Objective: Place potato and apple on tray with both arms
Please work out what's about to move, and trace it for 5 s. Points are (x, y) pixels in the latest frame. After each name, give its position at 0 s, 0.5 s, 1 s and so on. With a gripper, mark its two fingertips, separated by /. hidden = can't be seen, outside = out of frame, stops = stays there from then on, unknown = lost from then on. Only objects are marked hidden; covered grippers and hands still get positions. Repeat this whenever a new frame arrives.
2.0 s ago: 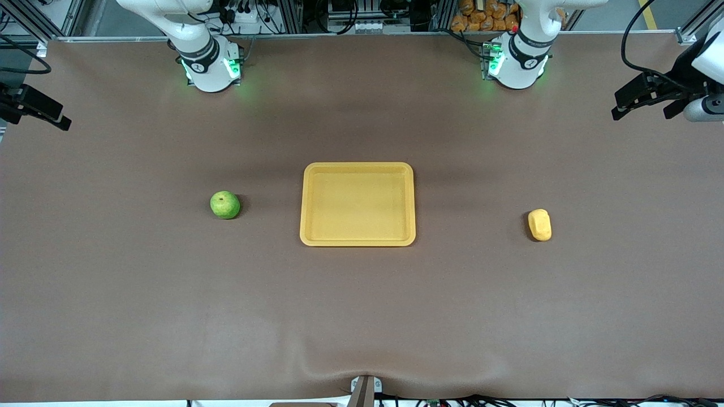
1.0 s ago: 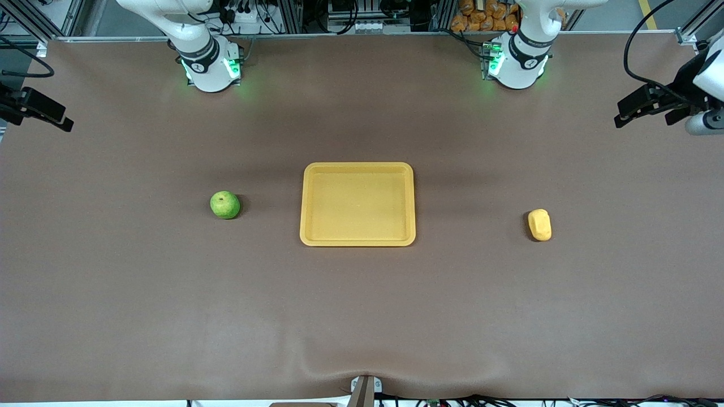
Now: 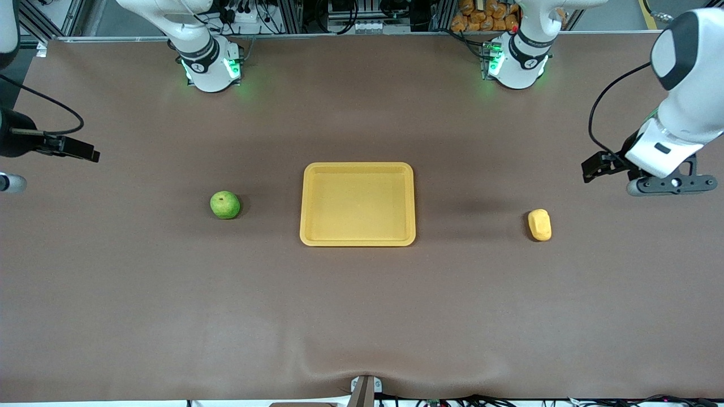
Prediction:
robot's left gripper: (590, 182)/(633, 179) (570, 195)/(609, 193) (555, 217)/(589, 216) (544, 229)/(577, 229) (537, 234)/(569, 234) (533, 235)/(563, 234) (536, 235)/(559, 234) (537, 236)/(552, 236) (537, 239)/(553, 239) (540, 235)/(557, 235) (527, 233)/(544, 235)
robot's right gripper: (56, 152)/(98, 158) (71, 164)/(111, 170) (84, 179)/(122, 185) (101, 189)/(137, 194) (122, 199)/(155, 203) (145, 201)/(176, 205) (169, 199)/(199, 204) (184, 200)/(213, 205) (199, 203)/(227, 208) (211, 203)/(238, 209) (215, 203)/(237, 208)

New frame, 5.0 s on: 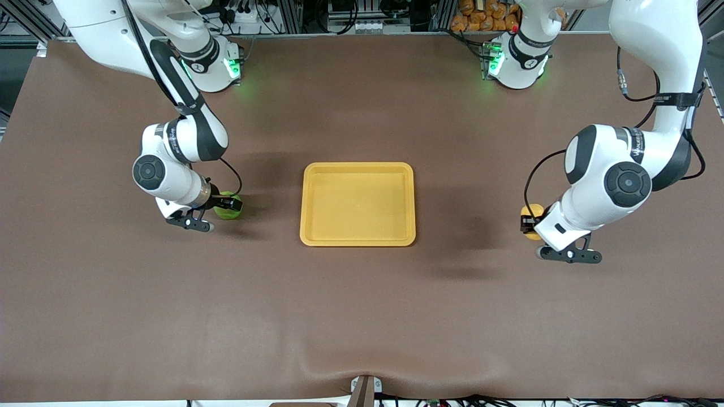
green apple: (227, 205) (224, 202) (210, 199) (212, 197) (226, 194) (243, 191) (260, 190) (282, 191) (307, 192) (323, 198) (325, 200)
yellow potato: (533, 222) (491, 216) (448, 210) hidden hidden hidden hidden hidden (398, 205) stops
robot's left gripper: (529, 233)/(546, 235) (487, 228)/(504, 229) (434, 222)/(450, 222) (400, 218)/(416, 217) (393, 214)/(408, 214) (391, 213)/(405, 213) (390, 216)/(411, 216) (402, 233)/(435, 230) (429, 231)/(466, 226) (478, 218)/(520, 212) (530, 201)/(576, 195)
robot's right gripper: (215, 203)/(237, 208) (212, 200)/(235, 205) (198, 196)/(222, 201) (198, 195)/(223, 200) (216, 190)/(242, 197) (229, 187)/(254, 195) (248, 185)/(272, 195) (267, 186)/(291, 197) (300, 185)/(321, 198) (313, 192)/(333, 205) (313, 193)/(333, 206)

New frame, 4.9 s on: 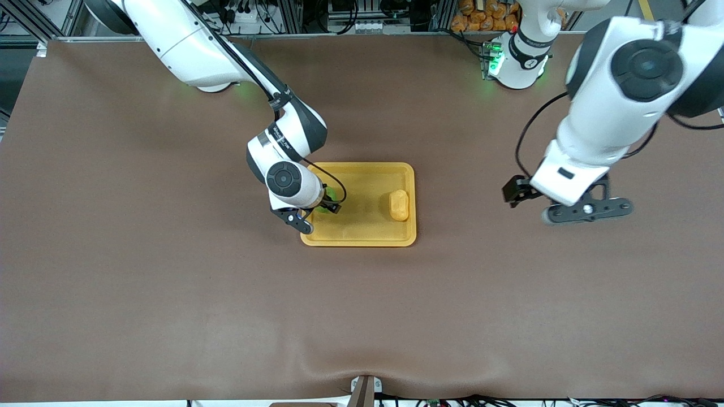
robot's left gripper: (516, 206)/(561, 201) (573, 173)/(623, 172) (613, 160)/(663, 163) (623, 147)/(673, 148) (624, 141)/(675, 141) (615, 118)/(666, 118) (620, 112)/(672, 112) (621, 115)/(673, 115) (616, 116)/(667, 114) stops
robot's right gripper: (313, 192)/(333, 205) (314, 193)/(335, 207) (311, 199)/(335, 215) (298, 202)/(323, 219) (284, 199)/(310, 218) (261, 190)/(288, 212) (252, 192)/(282, 213) (222, 193)/(252, 217) (190, 188)/(225, 208) (132, 178)/(172, 195) (82, 166)/(126, 178)

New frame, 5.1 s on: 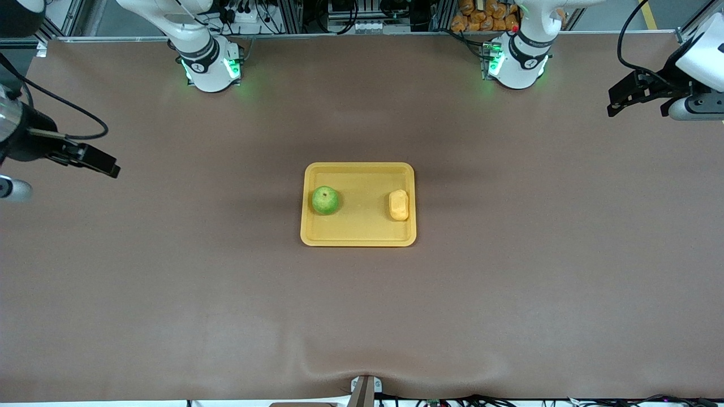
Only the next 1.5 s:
robot's right gripper: (74, 162)/(119, 173) (43, 152)/(92, 159) (4, 135)/(56, 140) (9, 122)/(60, 126)

